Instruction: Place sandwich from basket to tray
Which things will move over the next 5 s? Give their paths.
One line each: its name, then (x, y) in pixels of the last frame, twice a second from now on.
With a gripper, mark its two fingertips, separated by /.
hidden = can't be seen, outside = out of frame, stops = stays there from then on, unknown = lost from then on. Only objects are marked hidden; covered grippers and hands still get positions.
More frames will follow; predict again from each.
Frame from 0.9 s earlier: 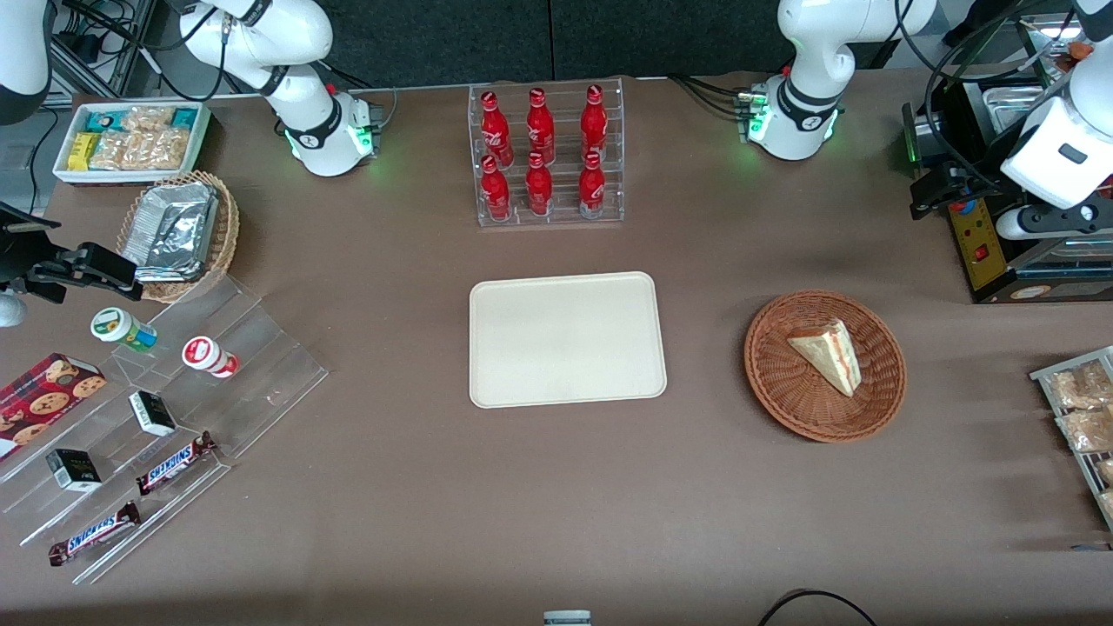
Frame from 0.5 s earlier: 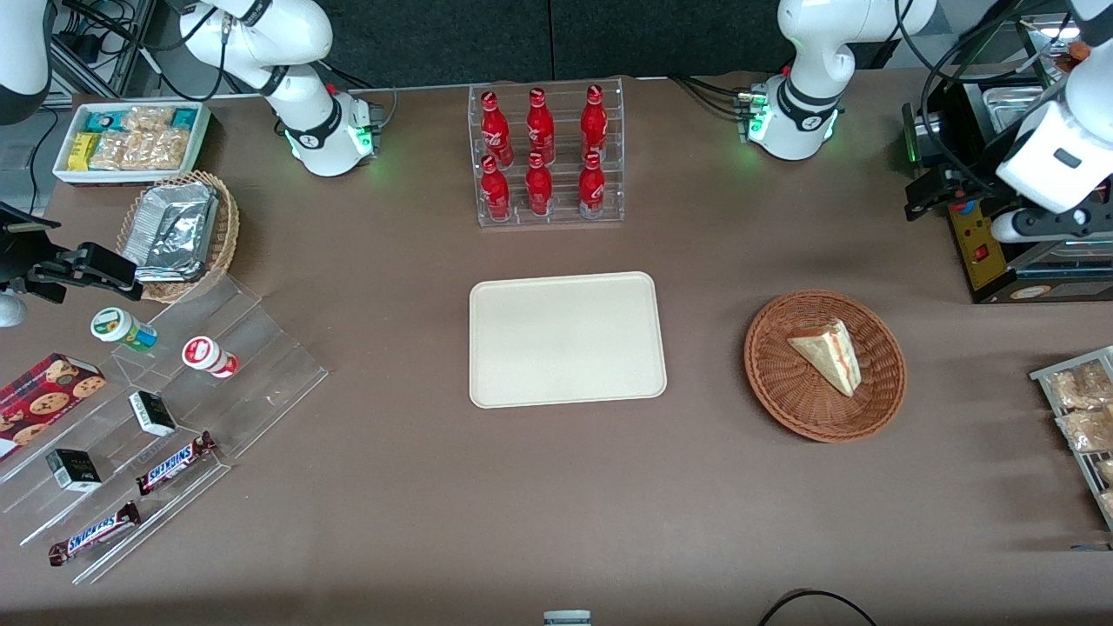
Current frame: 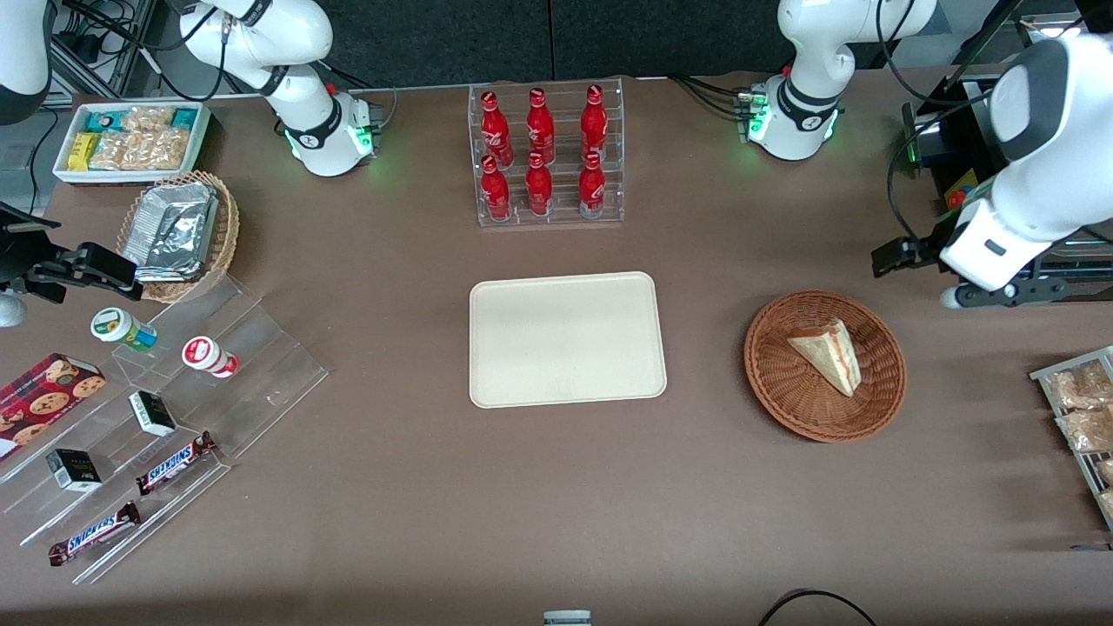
triangular sandwich: (830, 355) (830, 355) (830, 355) (830, 355) (831, 355) (791, 352) (710, 347) (639, 344) (579, 343) stops
gripper: (878, 272)/(937, 267) (857, 316)/(905, 298) (833, 353)/(865, 321) (817, 359)/(848, 328) (821, 347)/(835, 334) (819, 341)/(826, 335) (717, 322)/(726, 318) (624, 324)/(633, 322) (577, 322)/(586, 321) (572, 325)/(579, 324) (552, 328)/(588, 326)

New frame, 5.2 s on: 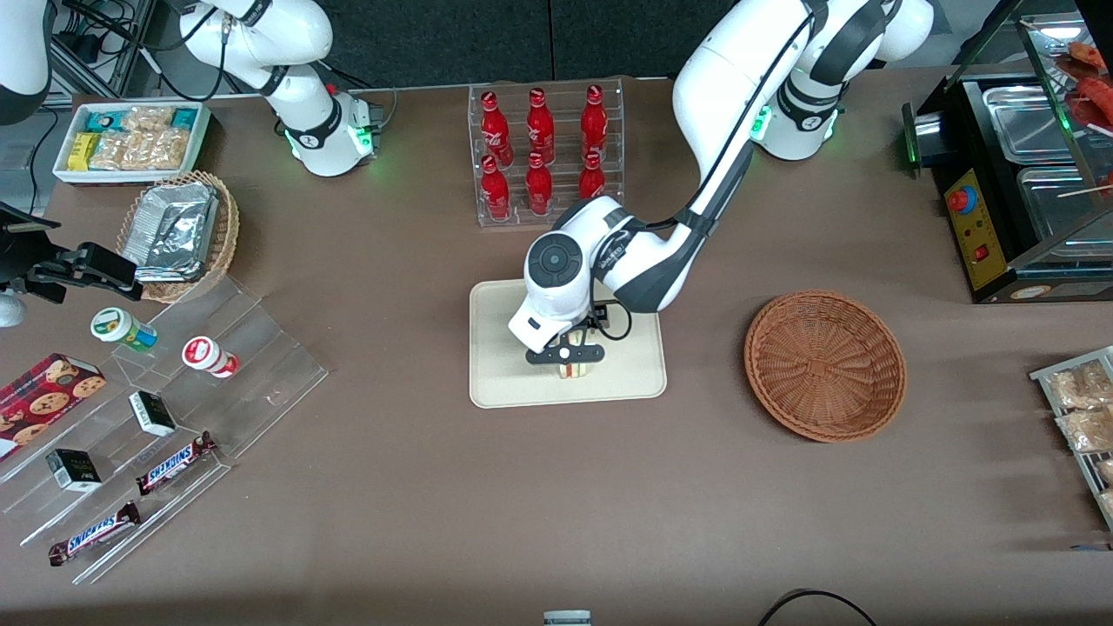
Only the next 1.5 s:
gripper: (545, 332)/(591, 329) (586, 343)/(637, 346) (717, 349)/(775, 357) (798, 345)/(858, 350)

